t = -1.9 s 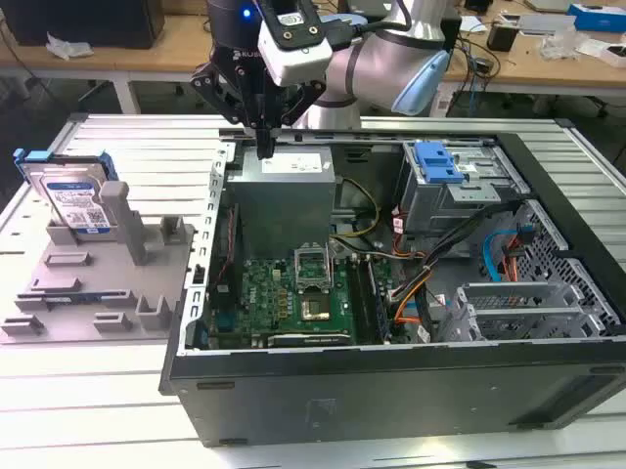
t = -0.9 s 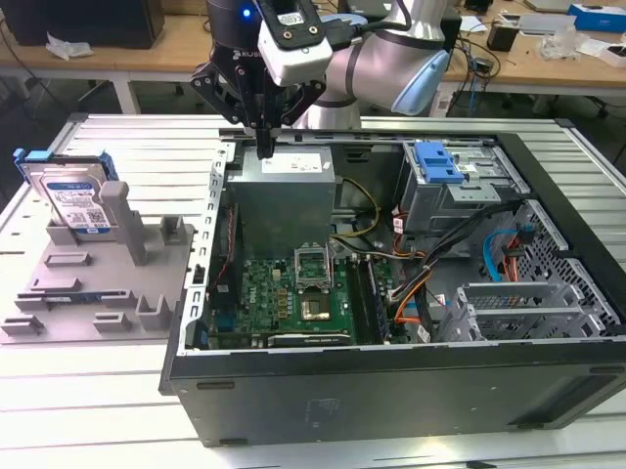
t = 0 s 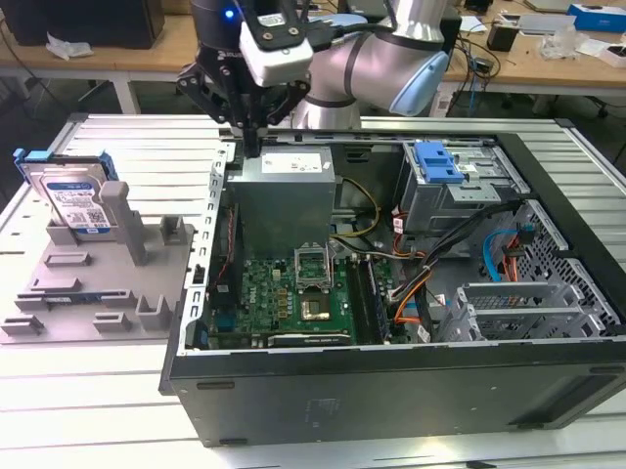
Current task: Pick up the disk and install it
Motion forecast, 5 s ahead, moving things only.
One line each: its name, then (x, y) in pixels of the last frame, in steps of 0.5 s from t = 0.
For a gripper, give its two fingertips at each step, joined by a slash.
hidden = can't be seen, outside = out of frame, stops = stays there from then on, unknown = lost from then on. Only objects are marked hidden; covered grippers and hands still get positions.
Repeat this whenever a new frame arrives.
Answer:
gripper: (248, 155)/(248, 155) (227, 151)/(226, 151) (206, 147)/(205, 147) (187, 146)/(187, 146) (164, 145)/(163, 145) (141, 143)/(140, 143) (122, 141)/(121, 141) (106, 138)/(106, 138) (93, 135)/(92, 135) (88, 133)/(87, 133) (87, 133)/(87, 133)

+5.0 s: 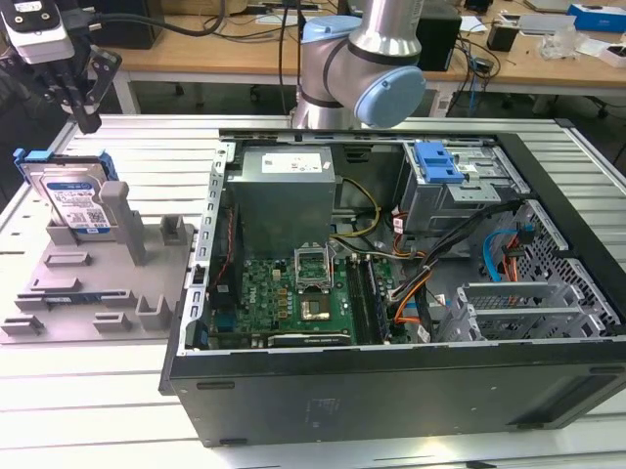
gripper: (87, 133)/(87, 133) (87, 132)/(87, 132) (87, 132)/(87, 132) (87, 132)/(86, 132) (85, 132)/(85, 132) (83, 132)/(83, 132) (80, 133)/(80, 133) (78, 133)/(78, 133) (86, 130)/(67, 137) (88, 129)/(62, 139) (86, 129)/(62, 140)

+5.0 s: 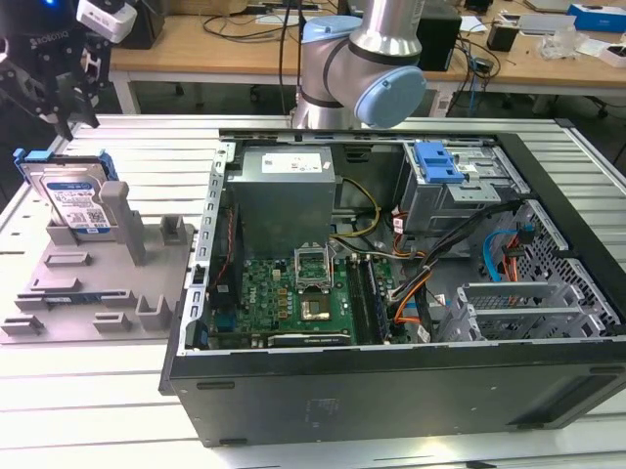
gripper: (86, 129)/(62, 140) (85, 129)/(63, 141) (83, 129)/(64, 142) (81, 129)/(64, 143) (79, 130)/(66, 144) (79, 130)/(66, 144) (79, 130)/(67, 145) (79, 133)/(68, 148) (75, 131)/(64, 146) (67, 130)/(53, 147) (57, 130)/(42, 148)

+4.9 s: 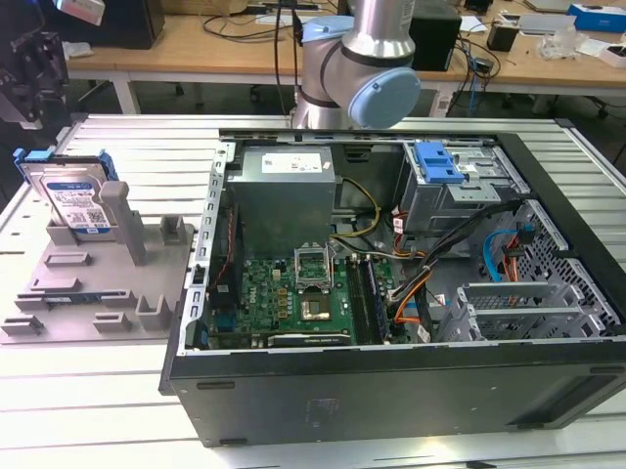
gripper: (58, 130)/(44, 148) (49, 131)/(35, 149) (41, 135)/(27, 152) (40, 138)/(27, 155) (40, 139)/(26, 157) (40, 140)/(27, 158) (43, 144)/(30, 162) (44, 146)/(31, 164) (45, 149)/(32, 167) stops

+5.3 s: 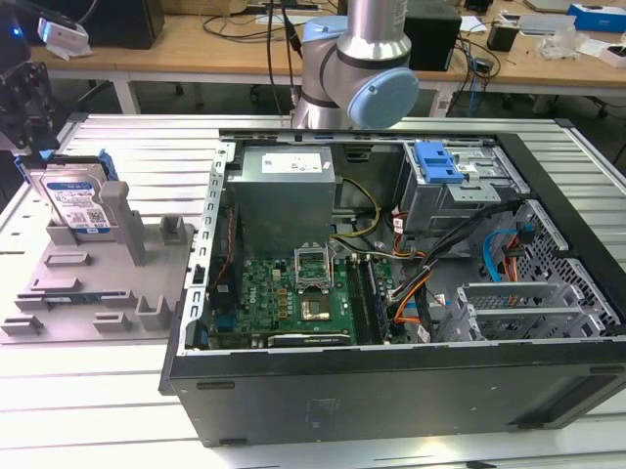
gripper: (46, 154)/(34, 172) (48, 156)/(35, 174) (49, 159)/(37, 177) (51, 164)/(39, 182) (52, 167)/(41, 185) (52, 171)/(43, 185) (53, 173)/(44, 187) stops

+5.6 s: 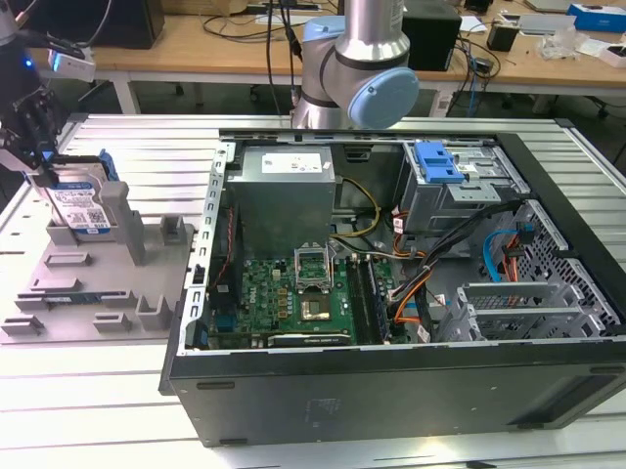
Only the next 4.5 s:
hard disk in blue caddy: (73, 196) (72, 192) (71, 187) (71, 182) (70, 178) (68, 171) (65, 163) (63, 156) (61, 148) (60, 144)
gripper: (53, 178)/(46, 190) (53, 178)/(46, 190) (52, 173)/(44, 185) (49, 165)/(41, 177) (45, 157)/(37, 169) (43, 151)/(35, 164) (40, 144)/(31, 156) (34, 133)/(26, 145) (31, 124)/(21, 136) (25, 109)/(16, 121)

